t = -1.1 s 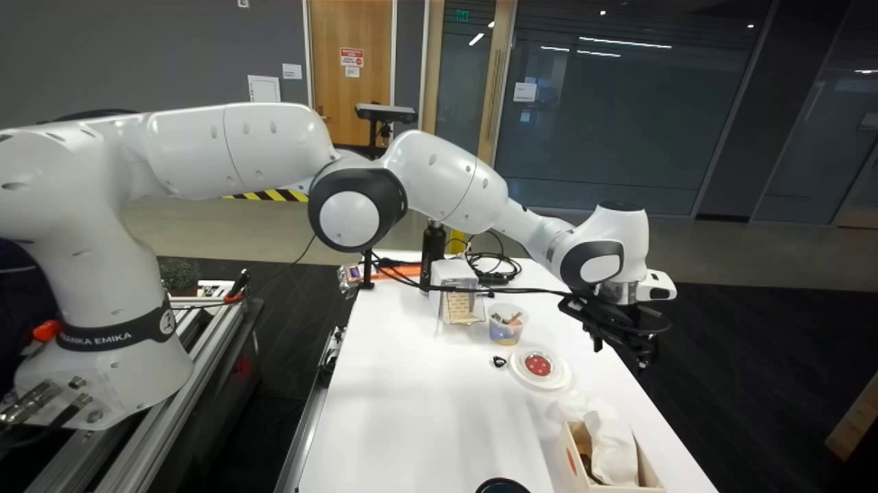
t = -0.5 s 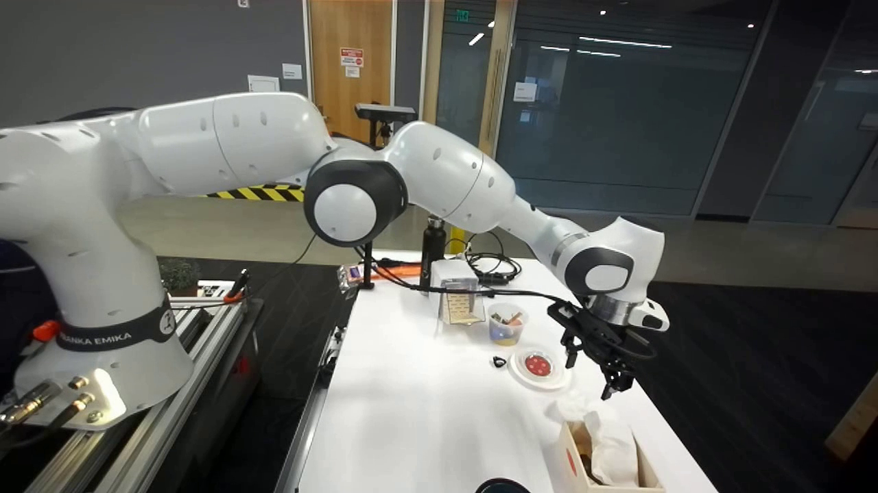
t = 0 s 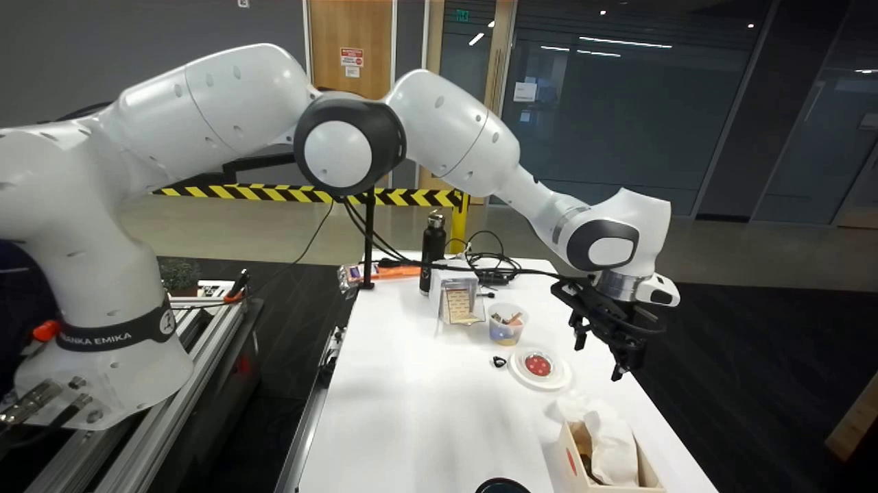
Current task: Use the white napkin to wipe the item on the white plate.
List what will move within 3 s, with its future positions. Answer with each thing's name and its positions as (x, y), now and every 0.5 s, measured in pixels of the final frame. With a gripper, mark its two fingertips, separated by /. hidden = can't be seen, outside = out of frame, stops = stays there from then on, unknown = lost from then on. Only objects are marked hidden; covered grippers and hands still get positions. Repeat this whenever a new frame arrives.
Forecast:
gripper: (616, 380)/(581, 352) (622, 360)/(593, 336) (577, 357)/(553, 335) (518, 359)/(492, 335) (476, 357)/(452, 335) (456, 350)/(438, 328) (453, 349)/(436, 326)

